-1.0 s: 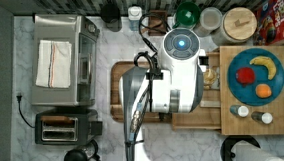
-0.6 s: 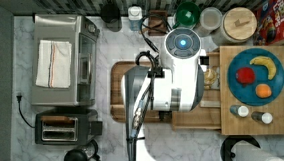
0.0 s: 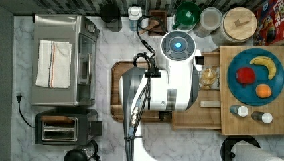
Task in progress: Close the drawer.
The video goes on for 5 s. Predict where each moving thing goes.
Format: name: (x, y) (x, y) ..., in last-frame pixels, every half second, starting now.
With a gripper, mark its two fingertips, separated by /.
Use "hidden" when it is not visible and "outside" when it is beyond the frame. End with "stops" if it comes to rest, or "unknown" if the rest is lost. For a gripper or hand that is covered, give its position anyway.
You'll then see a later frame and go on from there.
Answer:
wooden drawer with black handle: (200, 91) (200, 91) (200, 91) (200, 91) (200, 91) (201, 91) (209, 91) (221, 91) (236, 90) (243, 90) (243, 90)
bag of chips: (204, 79) (204, 79) (204, 79) (204, 79) (204, 79) (205, 79) (212, 79) hidden hidden hidden hidden
pale wooden utensil: (214, 104) (214, 104) (214, 104) (214, 104) (214, 104) (215, 104) (223, 104) hidden hidden hidden hidden
gripper: (170, 77)/(161, 69) (160, 80)/(142, 67) (153, 79)/(141, 74) (144, 82)/(140, 81) (147, 84)/(143, 84) (158, 92)/(155, 92) (170, 92)/(166, 92) (182, 92)/(179, 92) (199, 90)/(196, 90) (210, 88)/(206, 88) (208, 86)/(205, 87)

